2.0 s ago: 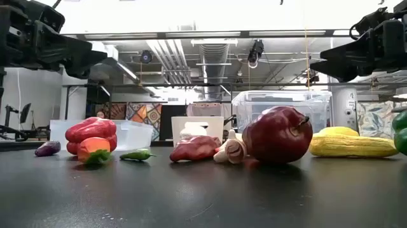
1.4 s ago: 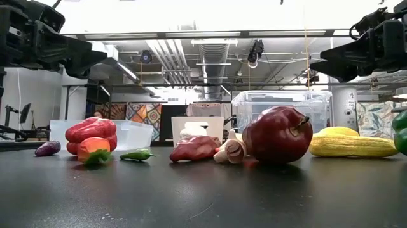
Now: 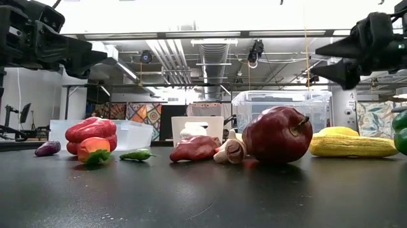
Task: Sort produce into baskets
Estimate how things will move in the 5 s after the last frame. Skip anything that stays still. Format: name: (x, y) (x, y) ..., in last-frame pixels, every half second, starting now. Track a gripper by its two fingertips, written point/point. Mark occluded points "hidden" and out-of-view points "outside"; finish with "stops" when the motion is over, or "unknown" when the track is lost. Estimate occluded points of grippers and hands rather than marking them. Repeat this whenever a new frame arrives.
red bell pepper: (91, 136) (91, 136) (91, 136) (91, 136) (91, 136) (91, 136) (91, 136) (91, 136) (91, 136) (104, 115) (127, 80)
robot's left gripper: (104, 56)/(92, 49) (104, 56)/(92, 48) (105, 19)/outside (96, 53)/(101, 34) (112, 41)/(120, 22) (84, 98)/(100, 92) (85, 101)/(100, 95) (80, 105)/(101, 100) (85, 111)/(109, 108) (82, 133)/(104, 135) (86, 131)/(101, 130)
robot's right gripper: (313, 63)/(309, 80) (310, 46)/(311, 79) (304, 14)/(302, 47) (288, 18)/(299, 42) (278, 18)/(292, 35) (276, 24)/(290, 40) stops

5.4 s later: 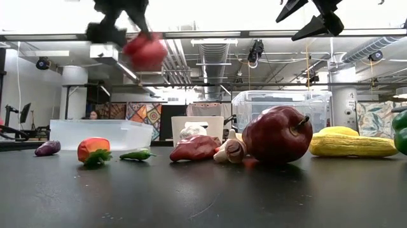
red bell pepper: (145, 52) (168, 34) (123, 104) (107, 123) (117, 136) (120, 137) stops
long orange carrot: (245, 148) (245, 148) (245, 148) (245, 148) (245, 148) (245, 148) (245, 148) (245, 148) (245, 148) (194, 67) (163, 71)
robot's left gripper: (140, 52)/(151, 39) (179, 15)/(185, 3) (116, 104)/(128, 102) (103, 121)/(114, 123) (99, 120)/(113, 123) (114, 95)/(128, 92) (131, 35)/(139, 19) (126, 21)/(131, 1) (122, 16)/outside (113, 2)/outside outside
robot's right gripper: (276, 24)/(290, 40) (273, 21)/(288, 37) (273, 21)/(288, 37) (272, 20)/(288, 37) (274, 23)/(289, 38) (266, 12)/(271, 35) (275, 74)/(265, 81) (274, 123)/(261, 123) (272, 148)/(264, 145) (211, 68)/(211, 71) (145, 54)/(150, 60)

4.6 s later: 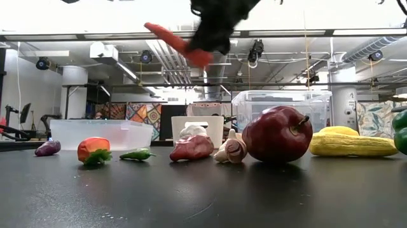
long orange carrot: (181, 47) (158, 77) (135, 108) (113, 139) stops
small purple eggplant: (48, 149) (48, 149) (48, 149) (48, 149) (48, 149) (48, 149) (72, 129) (111, 97) (150, 65) (192, 93) hidden
robot's left gripper: outside outside outside outside (64, 37)/(84, 21) (30, 122)/(61, 118) (34, 148)/(58, 147) (48, 152)/(53, 151) (155, 69)/(157, 67) (193, 98)/(194, 97) (192, 108)/(199, 104)
robot's right gripper: (186, 52)/(188, 57) (139, 60)/(144, 65) (113, 85)/(119, 90) (115, 102)/(127, 109) (165, 68)/(173, 74) (215, 26)/(219, 38) (232, 25)/(236, 38) (234, 25)/(237, 38) (246, 12)/(249, 28) (250, 9)/(255, 26) (249, 10)/(255, 28)

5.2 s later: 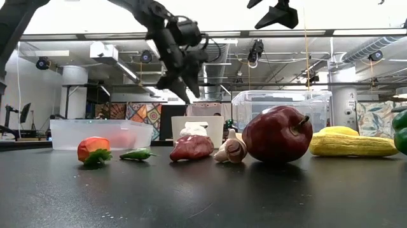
white cauliflower: (193, 137) (193, 137) (193, 137) (193, 137) (192, 130) (162, 111) (95, 91) (78, 115) (79, 134) stops
robot's left gripper: (189, 101)/(197, 96) (179, 73)/(190, 65) (181, 111)/(202, 106) (185, 133)/(204, 132) (188, 133)/(201, 132) (159, 84)/(169, 81) (90, 86)/(99, 86) (76, 108)/(85, 109) (79, 113)/(89, 115) (90, 95)/(102, 94) (99, 64)/(111, 57)
robot's right gripper: (249, 10)/(255, 28) (251, 16)/(257, 33) (251, 12)/(257, 31) (253, 14)/(259, 32) (253, 14)/(258, 32) (253, 14)/(258, 32) (252, 14)/(258, 33) (252, 13)/(259, 32) (248, 20)/(256, 41) (237, 65)/(254, 80) (236, 112)/(256, 117)

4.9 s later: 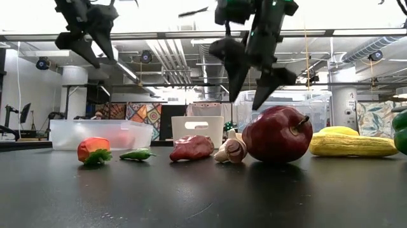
small beige potato: (239, 141) (239, 141) (223, 117) (206, 93) (194, 82) (199, 123) hidden hidden hidden hidden hidden
robot's left gripper: (100, 67)/(111, 60) (99, 64)/(110, 57) (100, 66)/(111, 60) (105, 64)/(112, 55) (109, 58)/(117, 47) (108, 54)/(117, 40) (102, 44)/(112, 27) (108, 55)/(119, 37) (140, 66)/(148, 48) (153, 73)/(159, 55) (146, 34)/(148, 15)
robot's right gripper: (236, 103)/(255, 110) (231, 132)/(250, 133) (233, 147)/(245, 147) (202, 89)/(208, 93) (193, 80)/(198, 83) (195, 83)/(206, 89) (212, 63)/(222, 71) (258, 42)/(263, 53) (281, 59)/(282, 76) (276, 59)/(290, 84) (262, 86)/(286, 104)

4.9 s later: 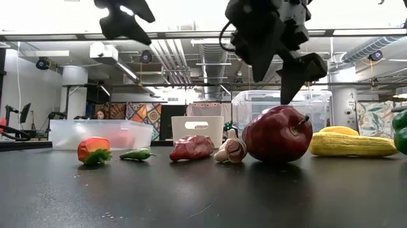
dark red apple: (278, 135) (278, 135) (279, 135) (268, 110) (249, 68) (280, 89) (288, 108) (300, 134) stops
reddish sweet potato: (192, 148) (192, 148) (192, 148) (192, 148) (192, 148) (192, 148) (192, 148) (192, 148) (192, 148) (188, 139) (179, 118)
robot's left gripper: (149, 41)/(152, 23) (133, 16)/outside (133, 20)/(135, 3) (132, 22)/(134, 5) (132, 23)/(136, 4) (132, 29)/(140, 10) (136, 47)/(147, 29) (168, 73)/(184, 55) (174, 126)/(195, 115) (178, 148)/(199, 140) (184, 145)/(192, 142)
robot's right gripper: (262, 80)/(286, 100) (271, 105)/(294, 117) (276, 124)/(297, 133) (264, 81)/(280, 94) (233, 43)/(245, 52) (275, 84)/(285, 84) (284, 102)/(294, 102) (282, 100)/(293, 100) (274, 82)/(285, 84) (270, 75)/(281, 77) (269, 72)/(280, 74)

